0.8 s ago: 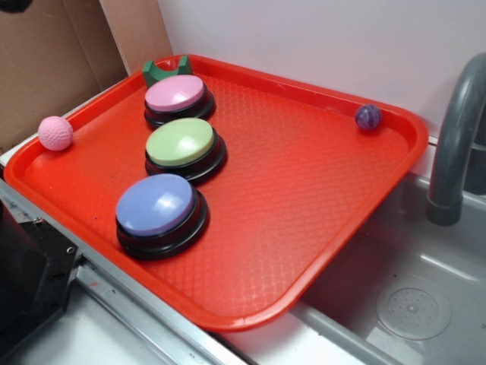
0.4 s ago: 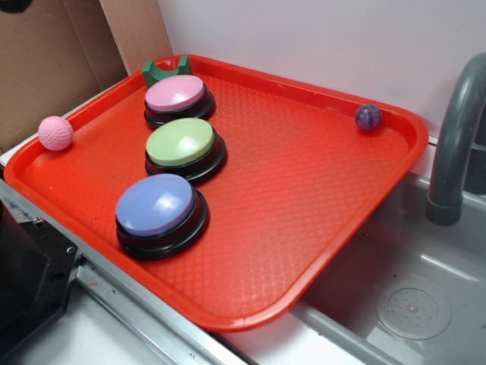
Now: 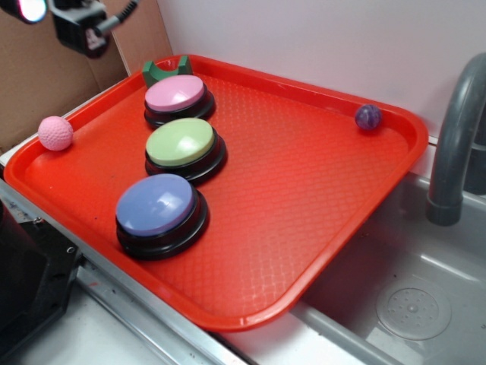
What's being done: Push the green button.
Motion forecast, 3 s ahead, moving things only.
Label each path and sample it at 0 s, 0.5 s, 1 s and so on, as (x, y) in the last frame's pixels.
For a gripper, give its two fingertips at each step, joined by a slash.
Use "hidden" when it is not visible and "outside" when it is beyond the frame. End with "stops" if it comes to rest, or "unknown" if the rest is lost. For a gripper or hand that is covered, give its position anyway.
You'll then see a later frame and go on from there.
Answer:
robot's right gripper: (34, 27)/(85, 52) (96, 81)/(145, 100) (120, 118)/(169, 129) (124, 137)/(174, 148) (95, 99)/(148, 113) (67, 59)/(121, 69) (34, 39)/(92, 48)

